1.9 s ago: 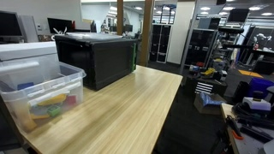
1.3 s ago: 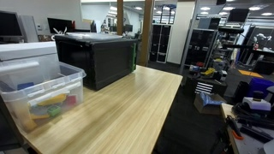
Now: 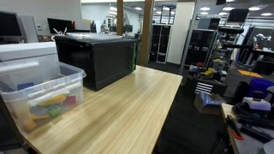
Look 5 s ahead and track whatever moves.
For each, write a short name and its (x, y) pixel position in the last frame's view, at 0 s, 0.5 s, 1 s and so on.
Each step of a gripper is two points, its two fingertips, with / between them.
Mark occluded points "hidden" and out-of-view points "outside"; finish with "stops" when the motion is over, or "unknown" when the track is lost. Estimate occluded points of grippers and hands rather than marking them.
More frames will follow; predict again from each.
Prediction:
robot gripper: (218, 4)/(223, 3) (218, 6)/(223, 5) (215, 18)/(219, 16) (212, 29)/(215, 26) (207, 36)/(212, 33) (203, 47)/(209, 44) (196, 59)/(204, 56) (192, 68)/(203, 65) (189, 73)/(204, 71) (183, 74)/(200, 73) (182, 84)/(200, 85)

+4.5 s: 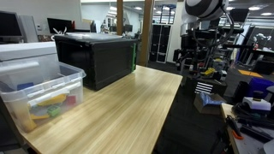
robot gripper: (183, 73)/(199, 72) (182, 84)/(200, 84) (183, 89)/(202, 90) (185, 91)/(204, 92) (186, 91)/(204, 92) (187, 89)/(203, 91) (189, 89)/(203, 92) (193, 89)/(206, 91) (190, 80)/(202, 84) (184, 75)/(193, 79) (185, 80)/(192, 84)

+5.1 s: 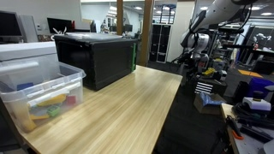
robot gripper: (186, 81)/(193, 86) (186, 84)/(192, 89) (183, 86)/(188, 92) (182, 86)/(186, 92) (182, 87)/(186, 92) (182, 87)/(186, 92) (182, 88)/(186, 94) (183, 89)/(186, 95) (183, 88)/(186, 94) (183, 84)/(185, 90) (182, 82)/(185, 88)

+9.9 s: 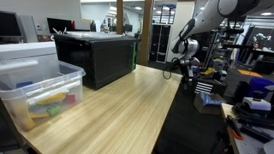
robot gripper: (183, 83)/(185, 89) (183, 85)/(186, 91) (183, 87)/(186, 93) (183, 87)/(186, 93) (183, 85)/(185, 92) (182, 79)/(183, 85) (184, 74)/(186, 80) (188, 71)/(190, 77) (189, 73)/(192, 78) (189, 76)/(193, 81) (188, 82)/(192, 87)

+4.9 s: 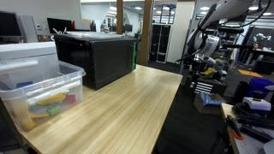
robot gripper: (188, 83)/(192, 87) (186, 81)/(189, 86) (183, 80)/(186, 85) (181, 80)/(183, 85) stops

